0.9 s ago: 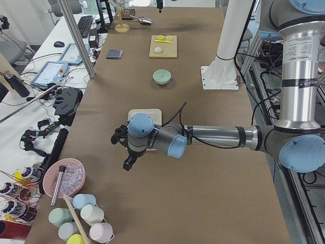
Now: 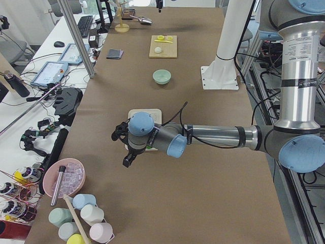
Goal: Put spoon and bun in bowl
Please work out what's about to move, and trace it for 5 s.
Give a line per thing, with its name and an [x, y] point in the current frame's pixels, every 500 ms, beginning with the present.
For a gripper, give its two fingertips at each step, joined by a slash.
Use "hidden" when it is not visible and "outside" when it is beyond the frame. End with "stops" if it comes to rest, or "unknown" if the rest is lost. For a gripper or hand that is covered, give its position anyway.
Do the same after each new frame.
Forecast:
left gripper: [127, 167]/[123, 165] [127, 167]/[123, 165] [127, 166]/[123, 164] [127, 163]/[124, 161] [128, 159]/[125, 157] [129, 150]/[126, 149] [131, 137]/[129, 136] [136, 133]/[133, 132] [140, 129]/[137, 129] [142, 115]/[140, 114] [143, 96]/[141, 95]
right gripper: [159, 13]/[160, 12] [159, 12]/[159, 11] [158, 13]/[158, 12] [156, 15]/[156, 14] [154, 17]/[154, 16] [151, 23]/[152, 21] [150, 31]/[151, 30] [151, 36]/[151, 34] [151, 40]/[152, 39] [153, 44]/[153, 42] [155, 47]/[156, 46]

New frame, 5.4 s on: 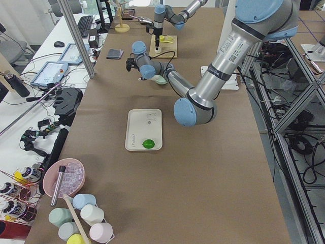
white bun: [158, 50] [158, 50] [156, 50] [157, 54] [162, 65] [162, 74] [161, 79] stops
white spoon: [147, 79] [152, 73] [157, 75] [159, 76] stops
left gripper: [144, 80]/[142, 79] [150, 74]/[148, 73] [148, 78]/[146, 77] [141, 89]/[139, 87] [130, 107]/[127, 105] [127, 113]/[124, 112] [126, 119]/[123, 117] [124, 131]/[120, 130] [127, 145]/[124, 143] [132, 159]/[129, 157] [135, 166]/[131, 164]
right gripper: [157, 50]/[157, 48] [158, 50]/[158, 48] [156, 50]/[156, 48] [157, 55]/[157, 53] [162, 65]/[162, 63] [162, 66]/[163, 64] [160, 58]/[160, 56] [155, 34]/[155, 33] [155, 24]/[156, 22] [156, 15]/[157, 14] [157, 12]/[157, 11]

